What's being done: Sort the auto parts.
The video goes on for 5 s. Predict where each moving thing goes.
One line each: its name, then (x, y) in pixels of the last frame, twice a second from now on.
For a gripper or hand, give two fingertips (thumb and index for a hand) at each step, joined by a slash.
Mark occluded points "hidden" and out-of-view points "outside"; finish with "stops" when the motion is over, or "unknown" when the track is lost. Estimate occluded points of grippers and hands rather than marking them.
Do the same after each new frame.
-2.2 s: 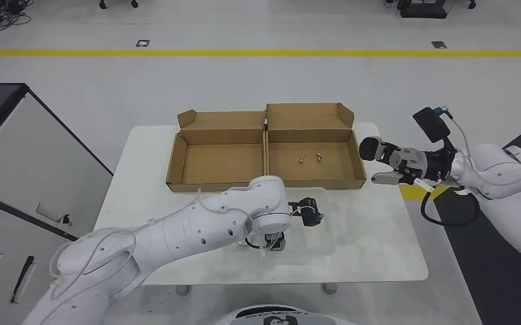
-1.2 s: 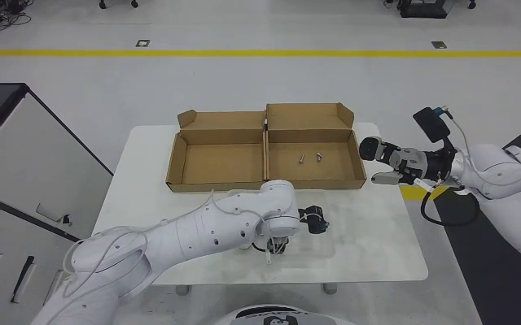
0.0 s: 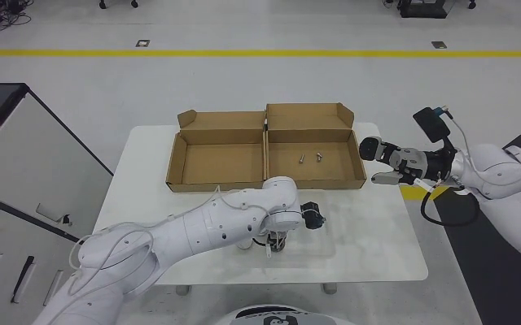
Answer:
metal flange with bolt holes: (278, 243) (278, 241) (278, 241) (278, 241) (278, 240) (282, 236) (289, 227) (301, 214) (299, 205) (295, 193) (266, 175)
robot's left gripper: (272, 221)/(275, 247) (275, 220)/(279, 247) (275, 225)/(277, 248) (275, 224)/(277, 247) (275, 233)/(275, 239) (282, 228)/(282, 234) (283, 223)/(284, 229) (294, 207)/(296, 213) (299, 200)/(299, 207) (301, 186)/(298, 195) (292, 176)/(289, 185)

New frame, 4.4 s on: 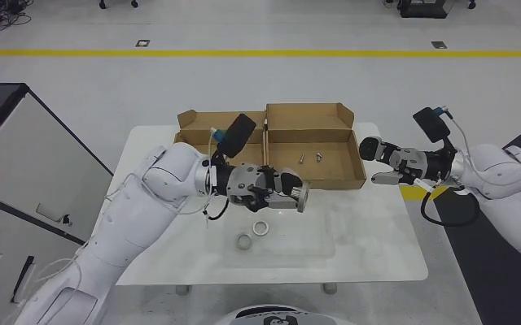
metal flange with bolt holes: (301, 197) (272, 179) (242, 161) (217, 144) (213, 133) (198, 128) (171, 129) (176, 126) (189, 121) (201, 117) (245, 107)
robot's left gripper: (303, 190)/(300, 198) (292, 176)/(289, 185) (278, 166)/(272, 175) (212, 132)/(198, 142) (163, 107)/(145, 117) (235, 132)/(225, 141) (174, 123)/(155, 134) (239, 138)/(229, 148) (193, 121)/(177, 131) (195, 121)/(180, 131) (255, 89)/(251, 92)

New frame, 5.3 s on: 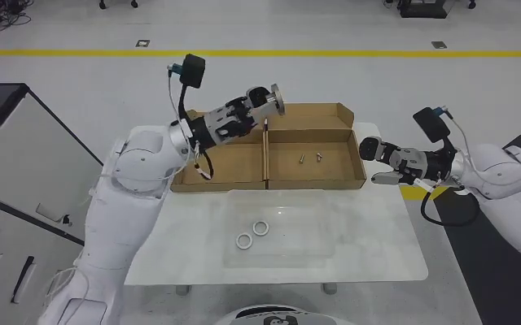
metal flange with bolt holes: (276, 100) (271, 126) (265, 132) (253, 147) (246, 160) (245, 167) (244, 169) (243, 169) hidden hidden (243, 169)
robot's left gripper: (274, 99)/(276, 102) (267, 126)/(271, 129) (259, 130)/(263, 134) (246, 144)/(249, 148) (242, 157)/(245, 160) (240, 166)/(244, 169) (232, 146)/(256, 167) (241, 126)/(266, 154) (255, 146)/(278, 183) (260, 174)/(278, 219) (262, 183)/(278, 228)

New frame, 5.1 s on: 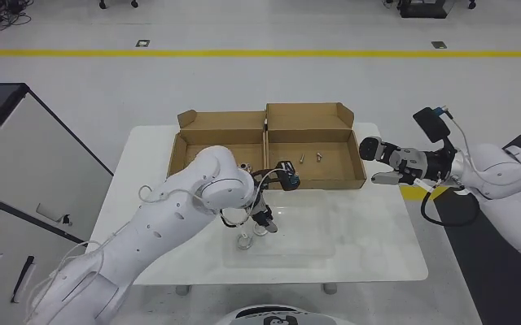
robot's left gripper: (258, 187)/(275, 233) (257, 196)/(270, 241) (255, 206)/(261, 233) (255, 211)/(260, 232) (255, 211)/(260, 230) (256, 213)/(261, 232) (257, 212)/(261, 230) (262, 210)/(264, 230) stops

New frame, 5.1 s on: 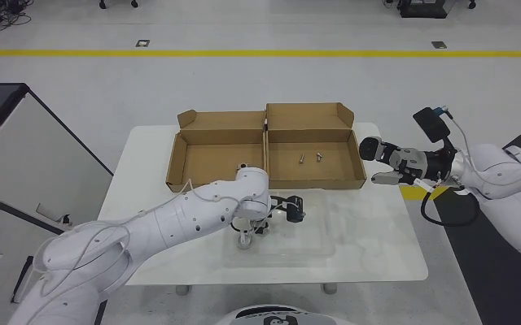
silver metal ring: (261, 228) (262, 229) (263, 228) (264, 227) (278, 219) (287, 217) (307, 171) (293, 158) (257, 129) (191, 76) (200, 86)
robot's left gripper: (262, 214)/(261, 232) (262, 215)/(261, 233) (262, 215)/(262, 232) (263, 224)/(263, 225) (277, 212)/(277, 212) (288, 209)/(288, 210) (309, 164)/(309, 165) (300, 149)/(300, 149) (276, 109)/(276, 109) (201, 62)/(200, 62) (227, 80)/(227, 80)

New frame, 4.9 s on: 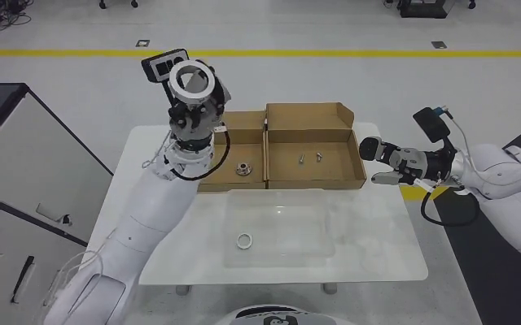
silver metal ring: (192, 81) (231, 103) (224, 101) (212, 98) (192, 88) (210, 81) (241, 85) (263, 97) (268, 116) (254, 130) (243, 143)
robot's left gripper: (208, 70)/(207, 70) (247, 92)/(246, 93) (228, 84)/(227, 84) (244, 94)/(243, 94) (205, 73)/(204, 73) (220, 71)/(219, 71) (252, 70)/(252, 70) (268, 94)/(268, 94) (266, 117)/(266, 117) (246, 134)/(246, 134) (240, 139)/(240, 139)

